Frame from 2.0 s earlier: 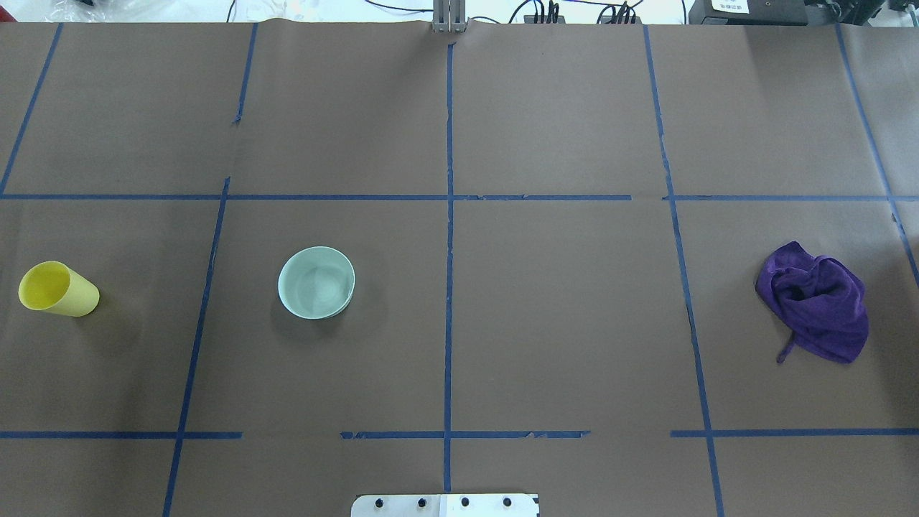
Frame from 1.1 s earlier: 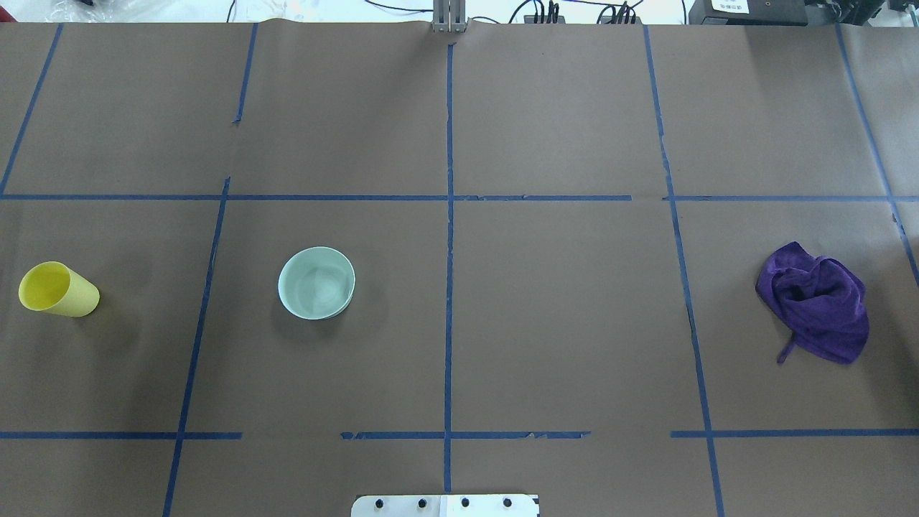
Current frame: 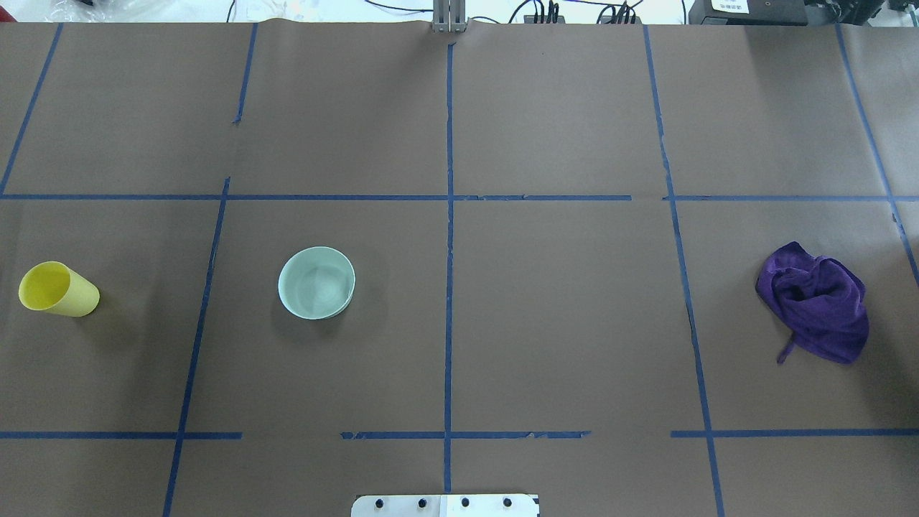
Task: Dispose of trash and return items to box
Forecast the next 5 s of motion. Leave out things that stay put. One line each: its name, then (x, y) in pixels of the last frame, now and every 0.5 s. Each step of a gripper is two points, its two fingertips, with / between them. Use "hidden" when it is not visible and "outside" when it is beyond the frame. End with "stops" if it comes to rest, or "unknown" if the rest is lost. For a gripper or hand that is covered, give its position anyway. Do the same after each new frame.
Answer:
yellow cup: (59, 290) (59, 290) (59, 290) (60, 290) (58, 290) (22, 285) (1, 276) hidden hidden hidden hidden
left gripper: outside (53, 224)/(39, 225) (55, 254)/(42, 258) (54, 267)/(43, 271) (53, 286)/(46, 287) outside outside outside outside outside outside

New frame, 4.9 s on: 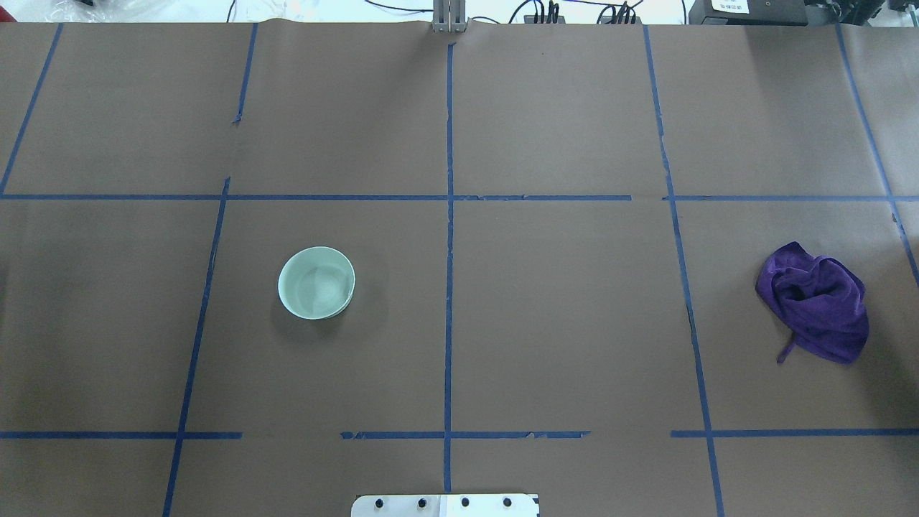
purple cloth: (816, 302) (816, 302) (816, 302) (816, 302) (816, 302) (816, 302) (829, 291) (873, 280) hidden hidden hidden
right gripper: outside outside outside outside (815, 271)/(829, 277) (828, 283)/(837, 288) (862, 260)/(868, 264) outside outside outside outside

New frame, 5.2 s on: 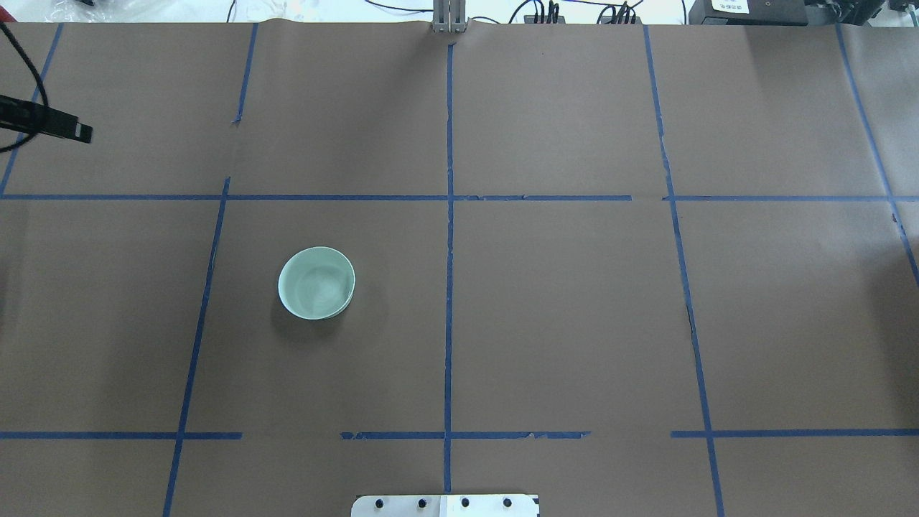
pale green bowl: (316, 283) (316, 283) (316, 283) (317, 283) (313, 275) (238, 237) (27, 188) hidden hidden hidden hidden
left gripper: (92, 135)/(78, 131) (219, 221)/(207, 218) (287, 259)/(275, 258) (303, 280)/(293, 283) (292, 271)/(285, 274) (231, 236)/(225, 238) outside outside outside outside outside

